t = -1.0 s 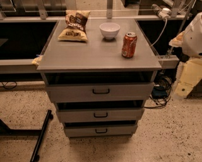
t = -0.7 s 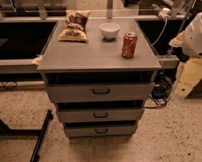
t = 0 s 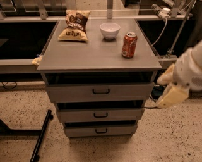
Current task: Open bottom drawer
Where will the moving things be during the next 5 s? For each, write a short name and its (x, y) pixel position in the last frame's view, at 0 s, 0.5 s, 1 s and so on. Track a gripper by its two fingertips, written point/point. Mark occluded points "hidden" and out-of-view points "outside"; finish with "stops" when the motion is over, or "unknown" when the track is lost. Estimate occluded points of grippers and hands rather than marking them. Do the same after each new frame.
robot gripper with yellow fingers: (157, 82)/(157, 105) (139, 116)/(141, 123) (127, 135)/(129, 138) (126, 134)/(127, 137) (124, 133)/(125, 136) (123, 130)/(124, 133) (124, 133)/(125, 135) (124, 135)/(125, 137) (125, 136)/(126, 138) (125, 135)/(127, 141) (124, 129)/(127, 146)

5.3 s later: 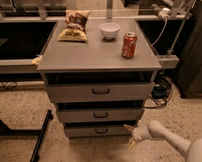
gray drawer with black handle: (101, 130) (101, 130) (101, 130) (101, 130) (101, 130) (101, 130) (101, 130) (101, 130) (101, 132) (101, 132) (101, 134)
robot gripper with yellow fingers: (124, 125)/(128, 150) (123, 121)/(127, 149) (122, 121)/(125, 147) (122, 121)/(124, 146) (122, 121)/(125, 146) (122, 121)/(125, 145) (122, 122)/(126, 147) (122, 123)/(127, 148) (124, 125)/(128, 151) (125, 127)/(130, 153) (127, 130)/(132, 157)

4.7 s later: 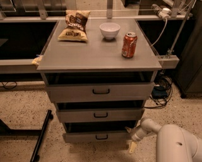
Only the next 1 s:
robot gripper with yellow fingers: (125, 127)/(130, 154) (127, 131)/(132, 158) (127, 134)/(134, 161)

